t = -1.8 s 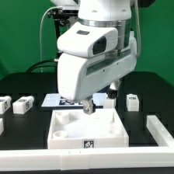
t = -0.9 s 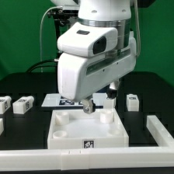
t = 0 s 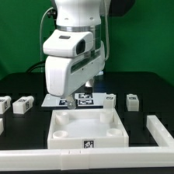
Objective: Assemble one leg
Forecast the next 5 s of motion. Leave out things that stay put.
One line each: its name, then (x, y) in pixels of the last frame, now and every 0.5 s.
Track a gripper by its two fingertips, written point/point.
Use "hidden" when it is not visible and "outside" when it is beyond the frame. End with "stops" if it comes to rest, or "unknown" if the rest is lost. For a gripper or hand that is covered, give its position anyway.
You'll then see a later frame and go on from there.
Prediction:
white square tabletop: (88, 130) (88, 130) (88, 130) (88, 130) (88, 130) (86, 130) (84, 131) (102, 132) (119, 133) stops
gripper: (74, 106)/(87, 95) (81, 103)/(83, 94) (82, 104)/(83, 96) (88, 119)/(87, 110) (83, 121)/(84, 113) (83, 117)/(83, 116) (83, 117)/(83, 116) (98, 119)/(98, 118) (113, 120)/(113, 119) (113, 124)/(111, 116) (113, 126)/(111, 115)

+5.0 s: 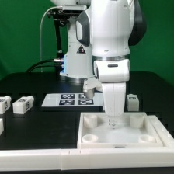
gripper: (113, 126)/(111, 115) (110, 117)/(111, 108) (117, 101)/(123, 94) (113, 100)/(129, 94) (118, 98)/(142, 95) (123, 97)/(147, 96) (122, 95)/(146, 94) (120, 92)/(143, 92) (119, 98)/(142, 98) (123, 99)/(145, 99) (121, 101)/(142, 101)

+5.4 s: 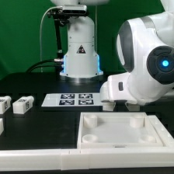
white table leg with tags: (132, 103) (132, 103) (134, 94) (137, 89) (139, 85) (142, 77) (145, 82) (146, 91) (144, 99) (147, 107) (149, 114)
gripper: (127, 101)/(137, 101) (127, 101)/(137, 101) (129, 91)/(139, 90) (131, 89)/(141, 88) (131, 87)/(142, 87) (135, 75)/(146, 74) (137, 80)/(148, 78) (138, 90)/(151, 88) (136, 94)/(149, 93) (139, 105)/(153, 103) (141, 115)/(154, 112)

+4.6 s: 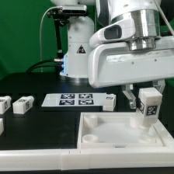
white square tabletop: (119, 133) (118, 132) (115, 132) (112, 133) (112, 133) (112, 133) (112, 133) (112, 133) (112, 133) (112, 133) (114, 132)
white table leg with tags: (148, 109) (150, 116) (147, 120) (143, 121) (143, 121) (143, 121) (143, 121) (143, 121) (144, 121) (144, 121) (146, 121)
gripper: (139, 107)/(153, 105) (142, 115)/(156, 113) (137, 120)/(150, 118) (128, 121)/(152, 118) (125, 122)/(155, 118) (125, 122)/(155, 118) (130, 117)/(160, 111) (130, 119)/(156, 113) (136, 117)/(150, 115) (137, 117)/(152, 116) (141, 115)/(153, 119)

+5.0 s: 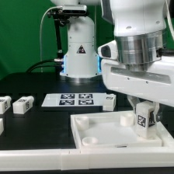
white square tabletop: (114, 132) (115, 132) (115, 132) (116, 132) (116, 132) (118, 132) (120, 131) stops
white table leg with tags: (146, 121) (147, 121) (148, 121) (148, 120) (145, 121) (146, 121) (148, 121) (149, 122) (150, 122) (150, 122) (149, 122)
gripper: (141, 115)/(153, 119) (145, 114)/(155, 119) (133, 116)/(165, 118) (128, 121)/(161, 116) (136, 120)/(151, 118) (139, 119)/(153, 120) (147, 118)/(156, 122) (144, 116)/(163, 124) (137, 120)/(169, 121) (130, 125)/(162, 121) (140, 124)/(153, 122)

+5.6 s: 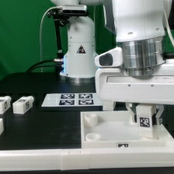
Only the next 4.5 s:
white table leg with tags: (146, 122) (147, 122) (150, 122) (150, 122) (150, 122) (150, 122) (149, 122) (148, 122) (150, 124) (151, 125)
gripper: (141, 122)/(154, 123) (144, 121)/(152, 125) (143, 120)/(154, 126) (137, 121)/(168, 124) (135, 126)/(167, 122) (141, 125)/(159, 123) (141, 125)/(155, 124) (142, 121)/(153, 124) (146, 121)/(152, 125) (139, 121)/(166, 125)

